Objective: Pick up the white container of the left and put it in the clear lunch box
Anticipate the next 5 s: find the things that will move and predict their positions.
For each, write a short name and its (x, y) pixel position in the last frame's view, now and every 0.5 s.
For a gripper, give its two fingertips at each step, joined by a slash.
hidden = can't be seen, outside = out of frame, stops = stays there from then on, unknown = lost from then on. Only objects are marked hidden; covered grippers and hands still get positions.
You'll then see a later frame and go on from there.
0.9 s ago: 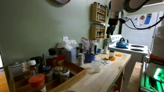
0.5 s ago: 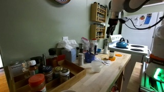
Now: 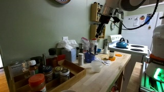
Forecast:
white cylindrical container: (81, 59) (81, 59) (81, 59) (81, 59) (81, 59) (81, 59) (83, 58) (89, 55) (95, 52) (98, 52) (99, 54)
gripper: (99, 35)/(97, 38) (88, 40)/(85, 42) (87, 44)/(84, 47) (83, 50)/(80, 53) (84, 51)/(81, 53) (82, 54)/(78, 55) (81, 55)/(78, 57) (81, 51)/(79, 51) (93, 45)/(91, 44) (101, 49)/(99, 49) (99, 49)/(97, 50)

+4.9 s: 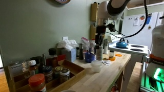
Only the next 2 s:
white cylindrical container: (99, 53) (98, 55) (98, 58) (98, 61) (98, 63)
gripper: (99, 49)/(97, 49) (99, 52)/(97, 52) (96, 52)/(95, 53) (95, 54)/(94, 55) (95, 53)/(92, 54)

